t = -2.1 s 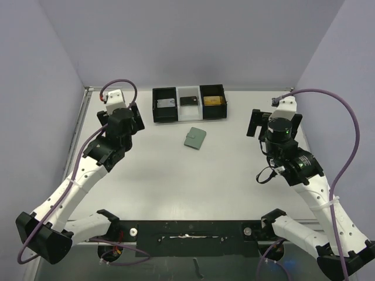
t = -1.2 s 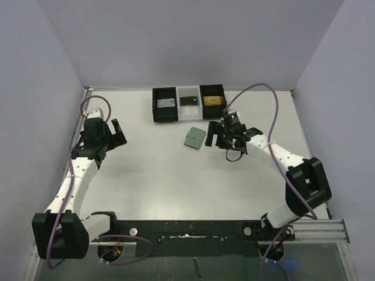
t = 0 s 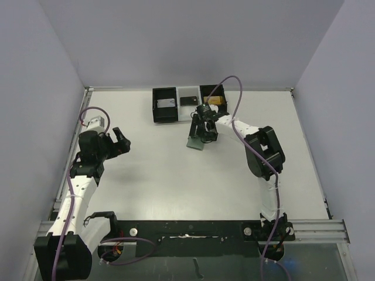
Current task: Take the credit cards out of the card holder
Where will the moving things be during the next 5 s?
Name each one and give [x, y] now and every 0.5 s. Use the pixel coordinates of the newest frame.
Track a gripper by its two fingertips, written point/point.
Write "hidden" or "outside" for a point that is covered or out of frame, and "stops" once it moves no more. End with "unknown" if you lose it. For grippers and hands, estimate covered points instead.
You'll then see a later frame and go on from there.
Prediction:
green card holder: [197, 139] [201, 159] [204, 177] [204, 177] [201, 178] stops
robot's left gripper: [112, 147]/[129, 141] [143, 155]/[159, 155] [174, 160]/[187, 162] [183, 167]/[195, 169] [186, 166]/[198, 168] [188, 173]/[200, 176] [188, 173]/[200, 176] [185, 176]/[197, 179] [191, 182]/[192, 182] [190, 183]/[193, 183] [186, 179]/[194, 179]
robot's right gripper: [192, 137]/[205, 139] [200, 170]/[212, 170] [212, 164]/[221, 167] [206, 171]/[211, 173] [204, 174]/[208, 177] [203, 174]/[207, 177] [203, 174]/[208, 177] [205, 173]/[211, 177] [201, 172]/[207, 176] [202, 175]/[204, 176] [205, 177]/[206, 177]

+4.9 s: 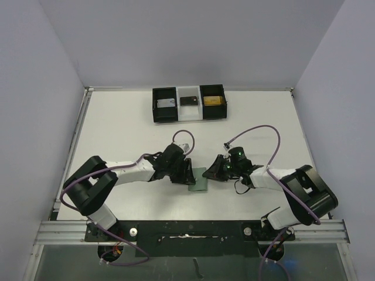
robot's left gripper: [189, 182]/[195, 182] [189, 173]/[199, 174] [192, 179]/[203, 182] [192, 178]/[202, 180] [190, 174]/[199, 176] [173, 174]/[181, 174] [185, 175]/[194, 176] [190, 177]/[190, 177] [189, 177]/[189, 177] [185, 180]/[185, 180] [183, 181]/[183, 181]
robot's right gripper: [203, 176]/[204, 176] [207, 178]/[207, 178] [209, 178]/[209, 178] [209, 177]/[210, 177] [209, 175]/[209, 176] [210, 177]/[210, 178] [210, 178]/[210, 178] [209, 175]/[212, 176] [211, 128]/[224, 131] [204, 109]/[216, 110] [196, 103]/[206, 103]

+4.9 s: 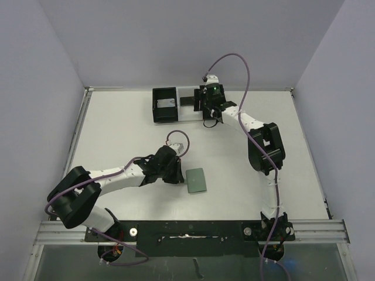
green card holder: [196, 180] [195, 180] [195, 180] [195, 180] [195, 180] [195, 180] [195, 180] [196, 181] [199, 183] [204, 184] [201, 186]
black and white three-compartment tray: [189, 104] [190, 104] [192, 105] [192, 105] [192, 105] [195, 116] [198, 131] [200, 138] stops
robot's left gripper: [184, 181]/[184, 181] [183, 180]/[183, 180] [182, 181]/[182, 181] [182, 181]/[182, 181] [181, 182]/[181, 182] [181, 182]/[181, 182] [183, 182]/[183, 182] [186, 183]/[186, 183] [202, 176]/[202, 176] [184, 183]/[184, 183] [179, 188]/[179, 188]
robot's right gripper: [196, 104]/[207, 103] [203, 107]/[206, 107] [214, 133]/[215, 133] [205, 110]/[217, 110] [201, 106]/[211, 106] [205, 112]/[208, 112] [210, 137]/[214, 137] [211, 143]/[224, 143] [208, 169]/[219, 172] [208, 167]/[217, 171] [201, 177]/[209, 181]

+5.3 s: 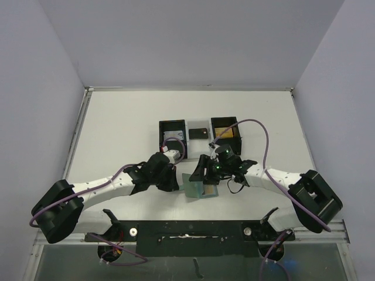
robot's left gripper: [179, 188]/[179, 188] [174, 188]/[178, 189] [182, 180]/[185, 181] [190, 189]/[190, 189] [188, 188]/[188, 188] [187, 189]/[187, 189] [186, 190]/[186, 190] [185, 190]/[187, 190] [181, 189]/[184, 189] stops
robot's right gripper: [190, 179]/[198, 182] [181, 180]/[189, 183] [183, 179]/[189, 181] [190, 176]/[196, 178] [202, 175]/[210, 177] [204, 181]/[211, 184] [204, 182]/[207, 183] [202, 180]/[209, 181] [200, 182]/[206, 183] [196, 181]/[201, 182] [201, 177]/[208, 179]

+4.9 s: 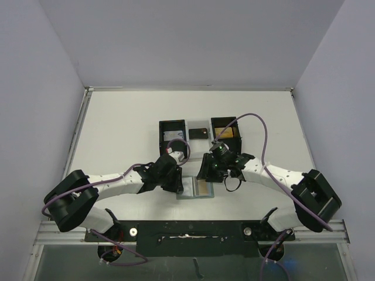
gold credit card: [203, 187] [203, 187] [201, 186] [199, 186] [195, 186] [187, 187] stops
robot's left gripper: [181, 189]/[183, 189] [181, 189]/[183, 189] [181, 189]/[183, 189] [181, 189]/[183, 189] [179, 188]/[182, 189] [167, 181]/[173, 181] [181, 179]/[187, 180] [183, 185]/[186, 185] [182, 188]/[183, 188] stops
robot's right gripper: [198, 178]/[205, 180] [200, 181]/[207, 183] [197, 182]/[205, 184] [194, 182]/[201, 183] [187, 178]/[193, 180] [183, 175]/[189, 177] [189, 176]/[194, 177] [190, 183]/[193, 184] [190, 183]/[194, 184] [191, 183]/[192, 184] [192, 182]/[192, 182]

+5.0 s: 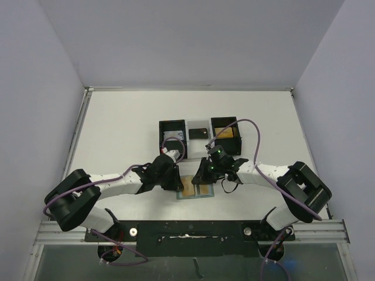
gold credit card: [188, 186] [189, 187] [189, 187] [192, 186] [194, 186] [195, 186] [195, 186] [195, 185] [200, 180] [210, 165] [235, 143]
robot's left gripper: [183, 187]/[183, 188] [183, 187]/[184, 187] [184, 187]/[184, 187] [184, 187]/[184, 187] [182, 184]/[187, 185] [191, 188]/[192, 188] [190, 186]/[190, 186] [190, 186]/[190, 186] [186, 186]/[186, 186] [184, 181]/[189, 182] [190, 184]/[194, 185]
robot's right gripper: [192, 182]/[192, 182] [193, 181]/[196, 182] [191, 182]/[193, 182] [196, 181]/[196, 181] [197, 181]/[197, 181] [198, 182]/[198, 182] [196, 182]/[198, 183] [195, 184]/[197, 184] [201, 180]/[201, 180] [211, 167]/[211, 167] [237, 142]/[237, 142]

